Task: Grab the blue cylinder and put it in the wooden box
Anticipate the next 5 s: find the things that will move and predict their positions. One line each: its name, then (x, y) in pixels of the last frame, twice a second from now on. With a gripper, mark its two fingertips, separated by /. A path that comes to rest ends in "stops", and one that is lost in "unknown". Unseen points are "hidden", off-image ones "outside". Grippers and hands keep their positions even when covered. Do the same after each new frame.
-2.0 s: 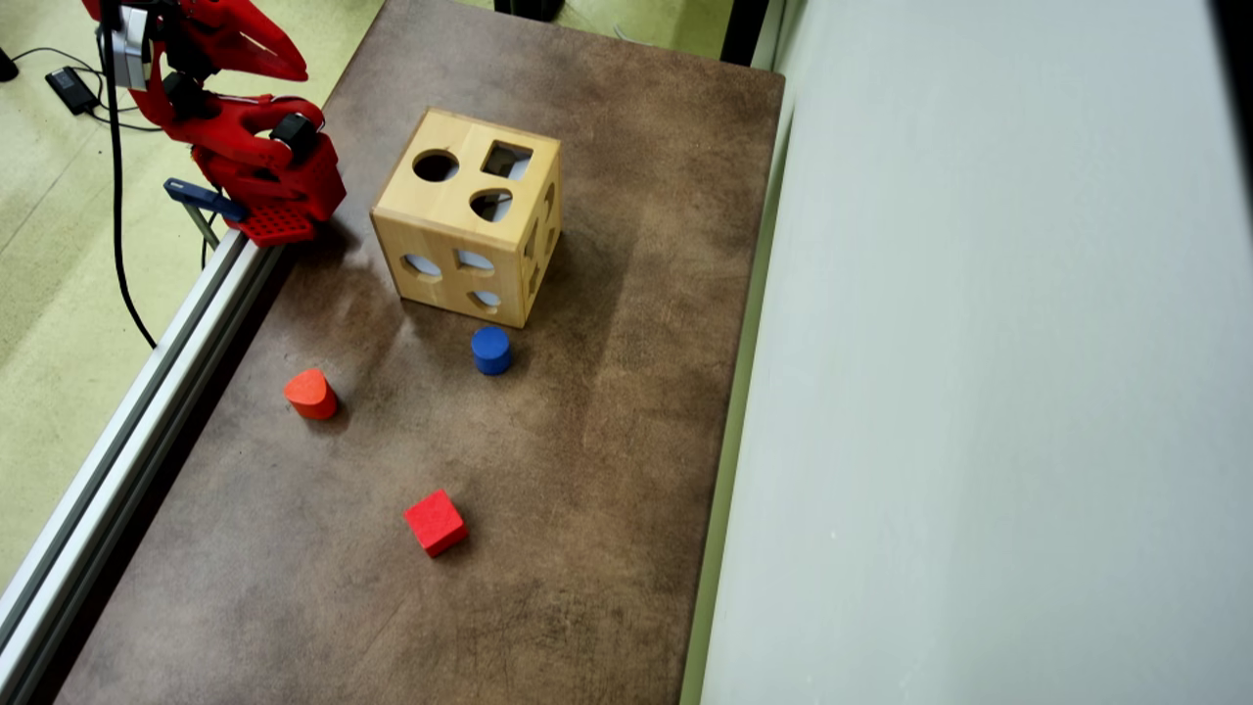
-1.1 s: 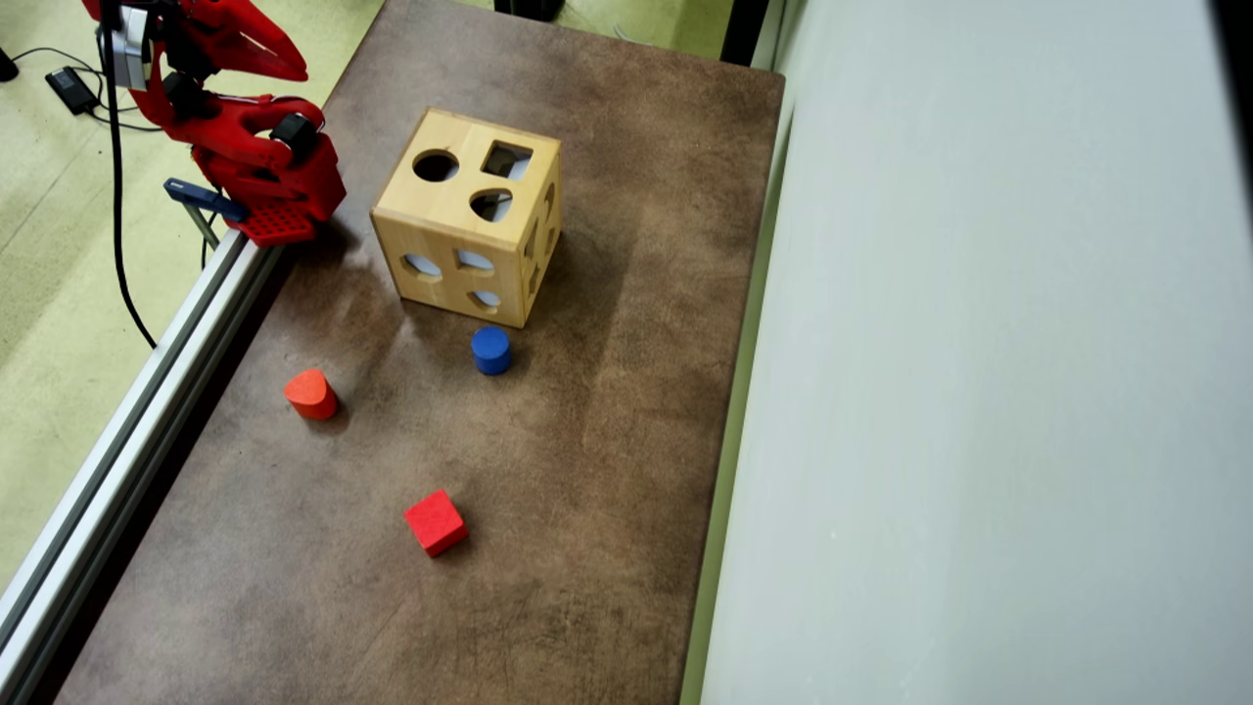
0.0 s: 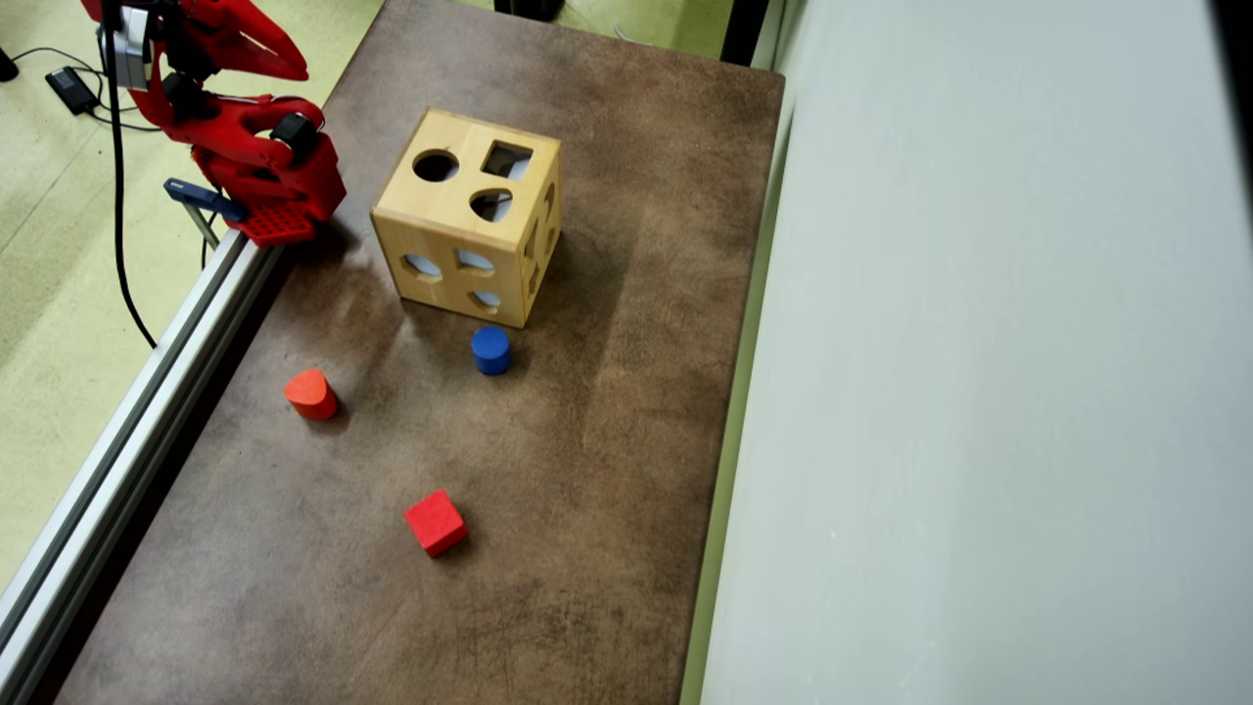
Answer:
gripper: (326, 75)/(325, 76) (360, 89)/(359, 90) (443, 265)/(441, 267) (467, 355)/(465, 356) (497, 324)/(496, 325) (482, 307)/(468, 327) (463, 318)/(427, 358) (470, 338)/(435, 377) (470, 334)/(439, 374) (470, 334)/(440, 372) (477, 337)/(462, 355)

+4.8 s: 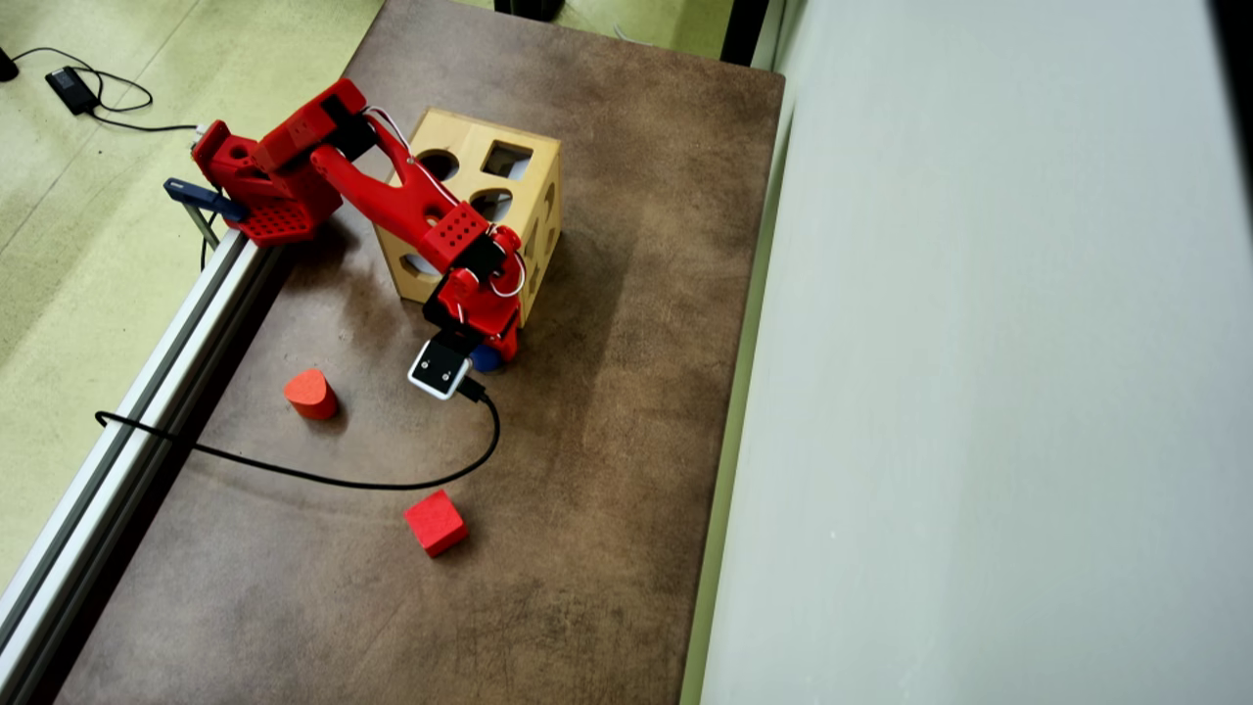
blue cylinder: (488, 349) (488, 349) (454, 259) (434, 196) (434, 170) (433, 145) (434, 148) (436, 151) (437, 154) hidden hidden
gripper: (475, 336)/(460, 356) (475, 336)/(460, 354) (453, 257)/(436, 277) (440, 183)/(429, 204) (415, 156)/(407, 177) (418, 144)/(413, 165) (416, 143)/(412, 164) (417, 147)/(413, 168) (417, 147)/(413, 168) (417, 148)/(411, 179) (416, 145)/(409, 178)

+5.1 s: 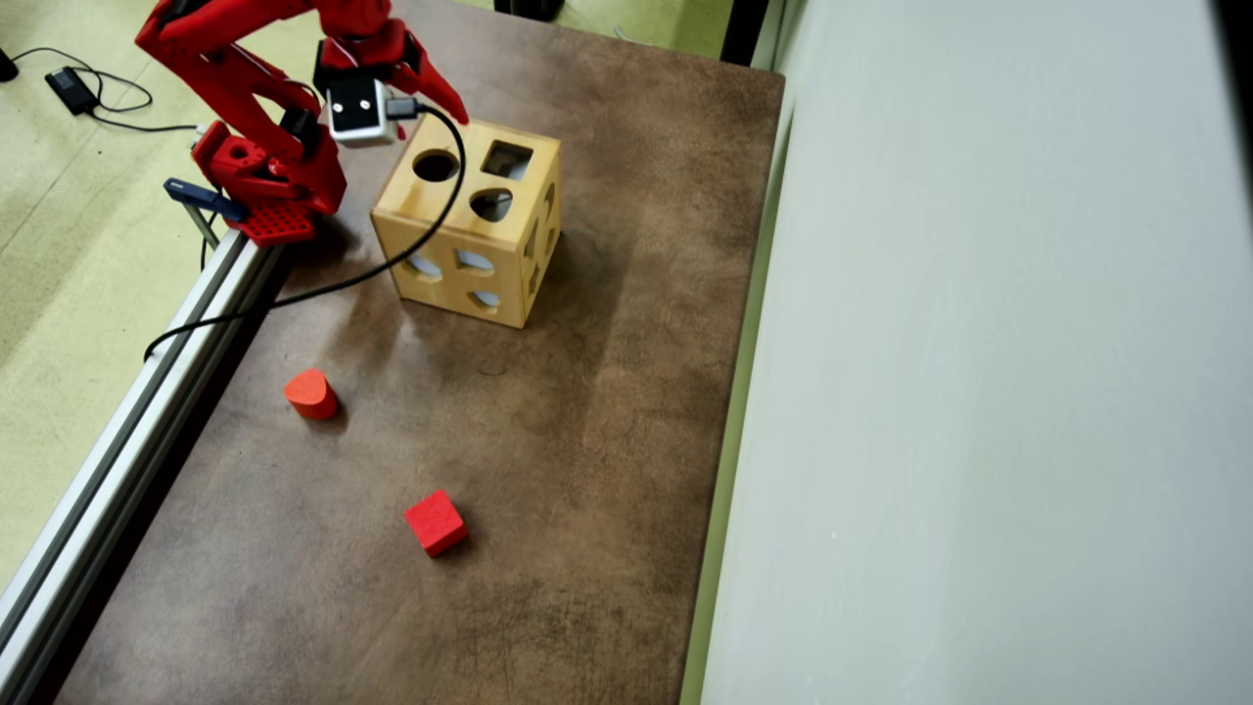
gripper: (413, 132)/(406, 166) (340, 63)/(327, 95) (331, 60)/(316, 92) (325, 73)/(301, 104) (322, 71)/(321, 73) stops

